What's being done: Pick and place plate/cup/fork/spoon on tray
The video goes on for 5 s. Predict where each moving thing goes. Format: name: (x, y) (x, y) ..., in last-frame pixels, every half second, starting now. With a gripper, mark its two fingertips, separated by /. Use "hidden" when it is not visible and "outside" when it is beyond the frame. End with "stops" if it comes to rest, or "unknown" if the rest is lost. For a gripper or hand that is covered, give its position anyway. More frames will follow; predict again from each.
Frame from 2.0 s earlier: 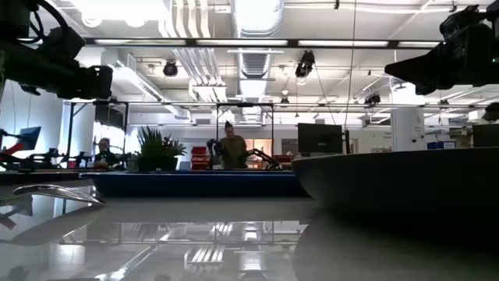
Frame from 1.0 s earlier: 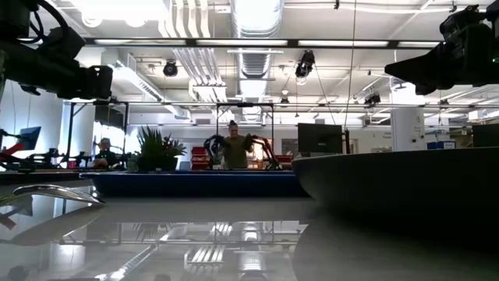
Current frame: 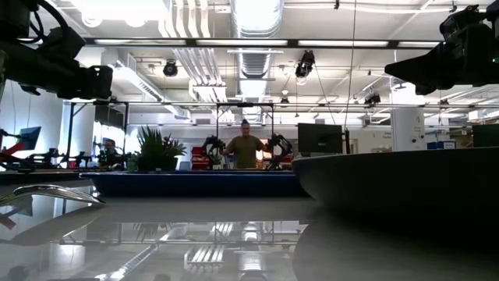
robot's left gripper: (106, 93)/(107, 93) (106, 93)/(107, 93) (106, 93)/(107, 93) (108, 93)/(109, 93) (115, 93)/(115, 92) (151, 30)/(152, 29) outside outside (296, 11)/(297, 9) (313, 66)/(313, 66) (314, 123)/(314, 123)
robot's right gripper: (388, 75)/(388, 75) (388, 75)/(388, 75) (388, 75)/(388, 75) (388, 74)/(388, 74) (388, 74)/(388, 74) (388, 74)/(388, 74) (389, 79)/(389, 79) (393, 58)/(393, 58) stops

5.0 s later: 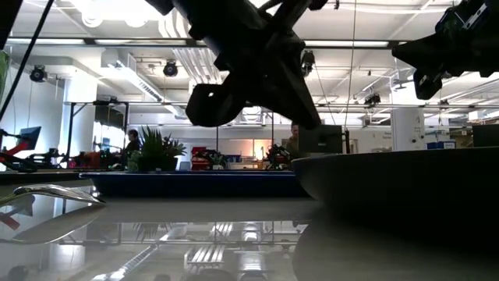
dark round plate: (429, 187) (429, 187) (429, 187) (429, 187) (429, 187) (429, 187) (427, 184) (423, 176) (411, 154) (389, 162) (367, 189)
robot's left gripper: (314, 123)/(314, 123) (306, 131)/(312, 126) (293, 144)/(319, 124) (292, 152)/(318, 134) (297, 149)/(323, 130) (297, 172)/(323, 155) (300, 172)/(314, 163) (313, 162)/(313, 162) (323, 92)/(323, 92) (283, 25)/(283, 25) (262, 62)/(263, 62)

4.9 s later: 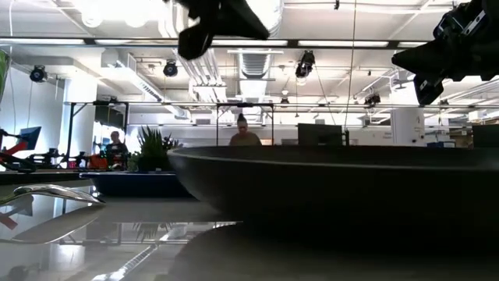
dark round plate: (366, 190) (370, 187) (370, 187) (370, 187) (363, 151) (343, 60) (286, 77) (225, 130) (202, 155) (201, 165) (203, 169)
robot's left gripper: (266, 40)/(266, 40) (256, 101)/(261, 93) (194, 126)/(224, 88) (196, 183)/(228, 157) (215, 189)/(222, 184) (262, 124)/(262, 124) (214, 89)/(214, 89) (159, 121)/(159, 121) (146, 142)/(148, 142) (145, 144)/(150, 145) (213, 136)/(216, 135)

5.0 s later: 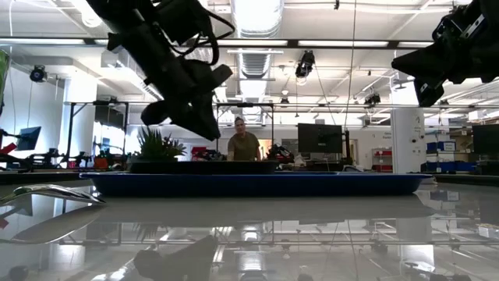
green translucent cup: (2, 72) (2, 72) (2, 72) (2, 72) (2, 72) (2, 72) (2, 72) (2, 70) (2, 59) (78, 33) (232, 25)
robot's left gripper: (213, 136)/(216, 135) (210, 85)/(211, 84) (189, 5)/(189, 3) (153, 1)/outside (56, 6)/(56, 4) outside outside outside outside outside outside
robot's right gripper: (395, 68)/(395, 68) (398, 85)/(398, 85) (387, 58)/(387, 58) (355, 40)/(355, 40) (330, 32)/(330, 32) (336, 29)/(336, 29) (336, 32)/(336, 32) (336, 34)/(336, 34) (337, 36)/(337, 36) (342, 43)/(342, 43) (376, 12)/(376, 12)

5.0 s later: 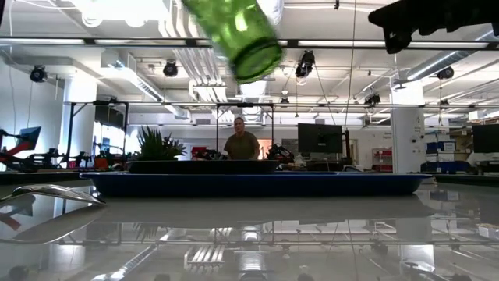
green translucent cup: (232, 25) (291, 50) (290, 90) (283, 113) (277, 135) (276, 139) (277, 139) (281, 140) (288, 140) (301, 142) (309, 143)
robot's left gripper: outside (272, 8)/(272, 8) (276, 69)/(276, 69) (267, 100)/(267, 100) (266, 111)/(266, 111) (267, 110)/(267, 110) (269, 109)/(270, 109) (275, 106)/(276, 106) (279, 99)/(281, 99) (283, 96)/(285, 96) (280, 62)/(281, 61)
robot's right gripper: (376, 12)/(376, 12) (391, 2)/(391, 2) (394, 0)/(394, 1) (395, 1)/(395, 2) (394, 3)/(394, 3) (394, 3)/(394, 3) (395, 2)/(394, 2) (395, 2)/(394, 2) (395, 3)/(394, 3) (395, 3)/(394, 4) (386, 35)/(386, 35)

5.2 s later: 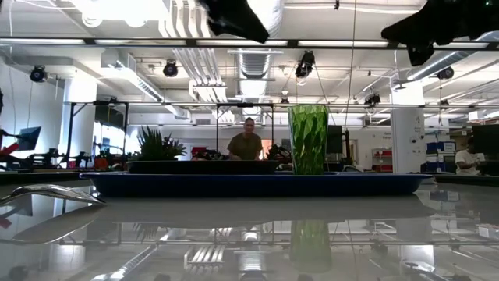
robot's left gripper: (264, 41)/(265, 39) (212, 22)/(212, 19) (192, 22)/(191, 19) (191, 20)/(190, 16) (189, 24)/(188, 20) (183, 6)/(181, 2) (179, 2)/outside (178, 0)/outside outside stops
robot's right gripper: (382, 42)/(382, 42) (368, 79)/(368, 79) (384, 70)/(384, 70) (436, 34)/(436, 34) outside outside outside outside outside outside outside

